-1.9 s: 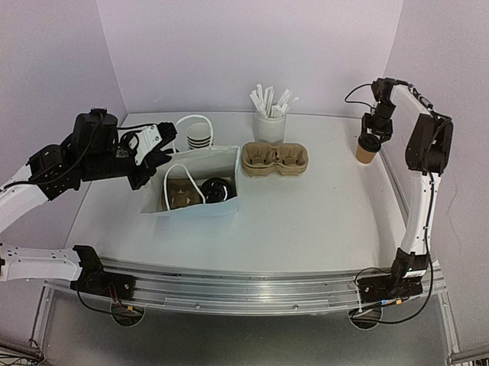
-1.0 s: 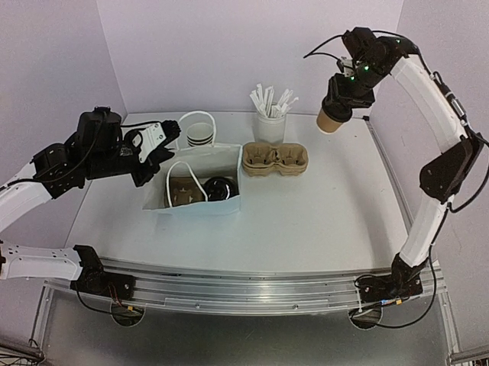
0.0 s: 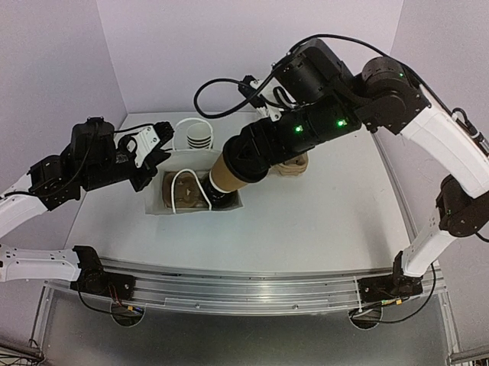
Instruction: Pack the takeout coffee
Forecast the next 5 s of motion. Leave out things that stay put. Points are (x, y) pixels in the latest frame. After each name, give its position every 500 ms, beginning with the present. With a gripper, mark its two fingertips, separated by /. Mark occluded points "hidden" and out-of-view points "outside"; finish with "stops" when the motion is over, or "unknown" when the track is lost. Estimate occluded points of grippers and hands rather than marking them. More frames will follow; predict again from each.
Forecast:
brown coffee cup with black lid: (236, 165) (209, 181) hidden hidden hidden hidden hidden hidden hidden hidden hidden
light blue paper bag: (195, 181) (194, 184) (192, 188) (188, 193) (186, 198) (186, 202) stops
left gripper: (171, 153)/(170, 156) (170, 154)/(169, 157) (168, 154)/(167, 157) (166, 155)/(165, 158) (167, 159)/(166, 162) (167, 166)/(166, 169) (167, 167)/(166, 170) (167, 169)/(166, 171) (166, 171)/(165, 173) stops
right gripper: (229, 144)/(249, 177) (197, 165)/(214, 197) (174, 182)/(194, 209) (169, 192)/(194, 213) (164, 197)/(192, 217) (162, 200)/(189, 219) (161, 199)/(189, 218) (160, 197)/(188, 216) stops

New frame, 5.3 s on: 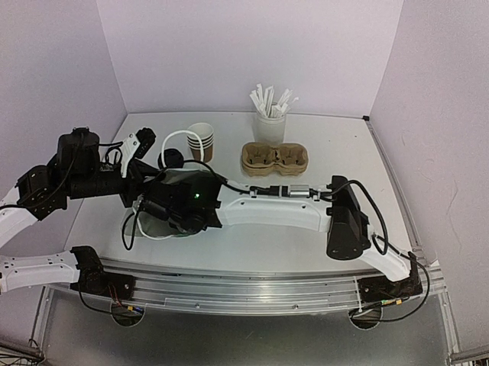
light blue paper bag: (183, 204) (188, 209) (192, 214) (193, 214) (193, 212) (192, 210) (190, 207) (188, 203) stops
left gripper: (165, 173)/(164, 175) (168, 173)/(168, 176) (172, 173)/(171, 176) (173, 173)/(172, 176) (174, 171)/(173, 174) (174, 169)/(173, 172) (173, 167)/(173, 170) (171, 164)/(170, 167) (169, 164)/(168, 167) stops
right gripper: (158, 195)/(186, 216) (162, 199)/(189, 219) (166, 202)/(192, 222) (167, 202)/(194, 222) (169, 200)/(195, 221) (170, 199)/(196, 220) (170, 196)/(196, 217) (171, 192)/(195, 214) (169, 194)/(193, 216) stops

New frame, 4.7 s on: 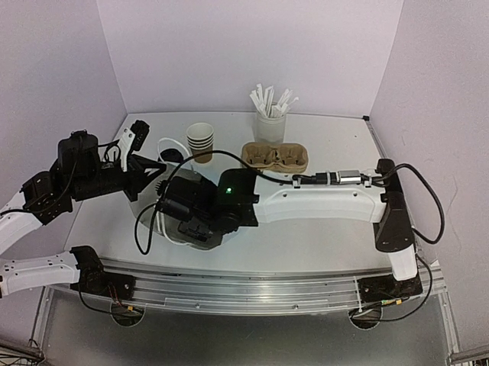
brown coffee cup with black lid: hidden hidden hidden hidden (182, 192) (180, 188) (178, 187) (178, 185) (185, 184) (200, 180) (202, 181)
light blue paper bag: (187, 204) (186, 200) (189, 192) (189, 178) (191, 185) (195, 189) (196, 193) (194, 191) (198, 189) (205, 181) (206, 178)
left gripper: (167, 165)/(166, 169) (166, 165)/(165, 169) (164, 159)/(163, 163) (158, 156)/(157, 159) (165, 161)/(164, 164) (168, 167)/(168, 170) (171, 177)/(170, 180) (168, 174)/(167, 177) stops
right gripper: (170, 198)/(194, 220) (168, 196)/(192, 218) (177, 188)/(197, 213) (183, 175)/(200, 199) (180, 180)/(192, 207) (182, 176)/(189, 205) (184, 174)/(187, 206) (184, 171)/(187, 204) (191, 171)/(189, 203) (207, 167)/(199, 199) (211, 165)/(205, 198)

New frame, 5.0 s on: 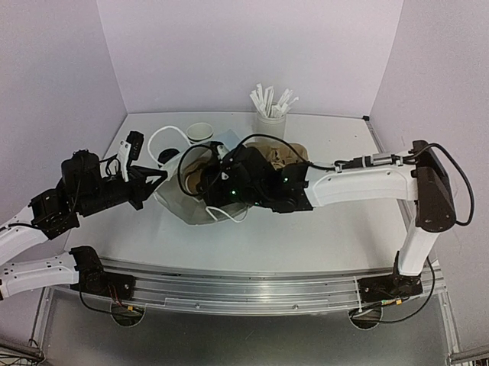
brown coffee cup with black lid: (202, 181) (202, 181) (213, 178) (217, 177) (211, 189) hidden hidden hidden hidden (201, 182) (196, 183)
light blue paper bag: (206, 178) (206, 178) (215, 170) (218, 162) (209, 183) (208, 188) (212, 178) (209, 166) (207, 169) (205, 172) (202, 177)
brown cardboard cup carrier: (213, 167) (213, 168) (221, 164) (223, 159) hidden hidden hidden hidden hidden (212, 165) hidden
right gripper: (211, 165)/(205, 198) (209, 165)/(204, 197) (219, 162)/(213, 194) (222, 160)/(217, 193) (209, 174)/(205, 207) (194, 187)/(198, 218) (204, 173)/(207, 204) (201, 161)/(205, 193) (202, 164)/(204, 194) (203, 166)/(204, 196) (198, 169)/(197, 200)

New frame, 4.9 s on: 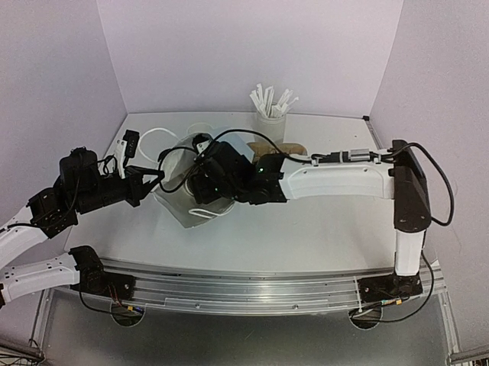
brown coffee cup with black lid: (199, 184) (186, 182) (184, 181) (185, 179) (191, 180) (199, 181) (197, 181) (195, 181) hidden (193, 181) (184, 183)
light blue paper bag: (203, 176) (199, 178) (196, 175) (195, 168) (199, 169) (206, 173) (203, 173) (202, 175) (199, 178) stops
right gripper: (200, 169)/(201, 200) (190, 169)/(186, 200) (183, 168)/(185, 198) (180, 165)/(190, 193) (186, 164)/(194, 193) (196, 166)/(199, 197) (195, 166)/(197, 195) (198, 167)/(198, 197) (190, 171)/(194, 201) (191, 169)/(196, 199) (188, 170)/(184, 203)

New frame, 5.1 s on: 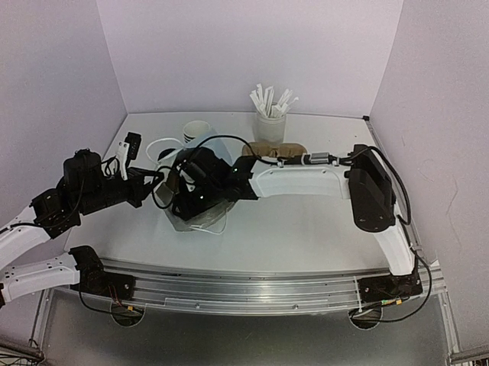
brown coffee cup with black lid: (181, 183) (181, 180) (199, 180) (192, 176) (191, 181) (205, 178) (204, 170) (199, 166) stops
light blue paper bag: (198, 180) (196, 178) (202, 164) (199, 156) (198, 156) (200, 163) (195, 167) (190, 169) stops
left gripper: (164, 174)/(164, 177) (163, 171)/(162, 174) (164, 172)/(164, 175) (163, 172)/(163, 175) (160, 163)/(159, 167) (162, 162)/(161, 166) (163, 162)/(162, 166) (168, 159)/(167, 163) (167, 151)/(166, 155) (166, 148)/(165, 152) (165, 146)/(164, 151)
right gripper: (186, 171)/(180, 204) (187, 168)/(179, 202) (195, 162)/(206, 190) (186, 157)/(200, 182) (175, 172)/(202, 185) (196, 143)/(211, 152) (216, 103)/(226, 116) (244, 94)/(251, 107) (253, 103)/(258, 114) (256, 103)/(261, 113) (259, 98)/(263, 109)

